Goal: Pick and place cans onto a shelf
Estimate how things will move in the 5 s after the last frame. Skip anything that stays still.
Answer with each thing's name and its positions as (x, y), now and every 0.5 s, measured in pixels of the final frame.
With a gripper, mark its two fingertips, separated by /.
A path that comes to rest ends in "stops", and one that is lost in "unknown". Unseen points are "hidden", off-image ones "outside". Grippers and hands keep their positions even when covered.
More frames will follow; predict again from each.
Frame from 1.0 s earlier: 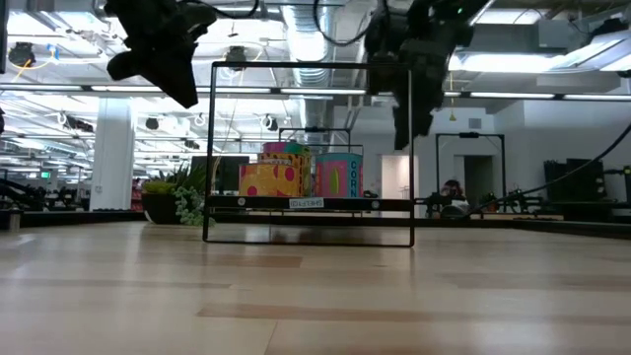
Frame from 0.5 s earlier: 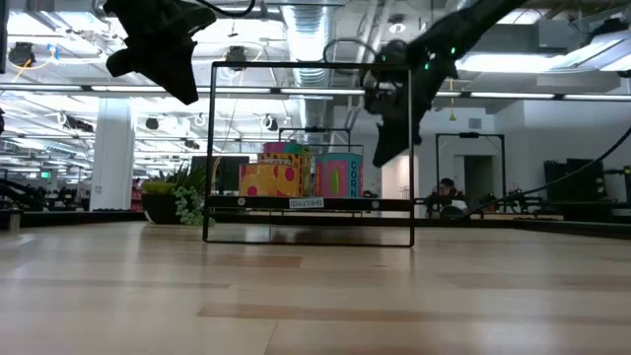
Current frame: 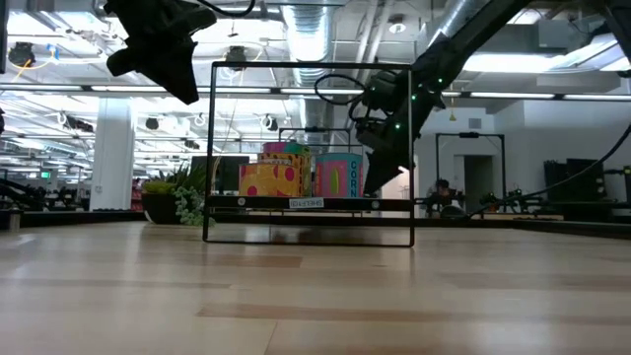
robot's left gripper: (192, 104)/(195, 102) (190, 104)/(194, 103) (190, 104)/(194, 103) (191, 104)/(194, 103) (190, 104)/(194, 103) (191, 104)/(194, 103) (191, 104)/(194, 103) (184, 104)/(187, 101) (161, 86)/(163, 84) (163, 49)/(161, 44) (164, 67)/(163, 62)
robot's right gripper: (365, 192)/(368, 193) (364, 189)/(368, 190) (359, 184)/(363, 185) (352, 179)/(357, 181) (365, 186)/(369, 188) (356, 182)/(360, 184) (350, 177)/(354, 179) (396, 153)/(402, 157) (434, 61)/(433, 69) (465, 55)/(461, 63) (493, 64)/(488, 72)

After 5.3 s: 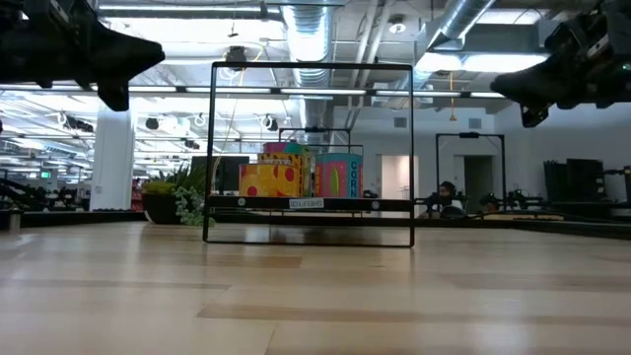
robot's left gripper: (163, 56)/(161, 52) (168, 59)/(166, 55) (172, 78)/(171, 74) (172, 94)/(172, 91) stops

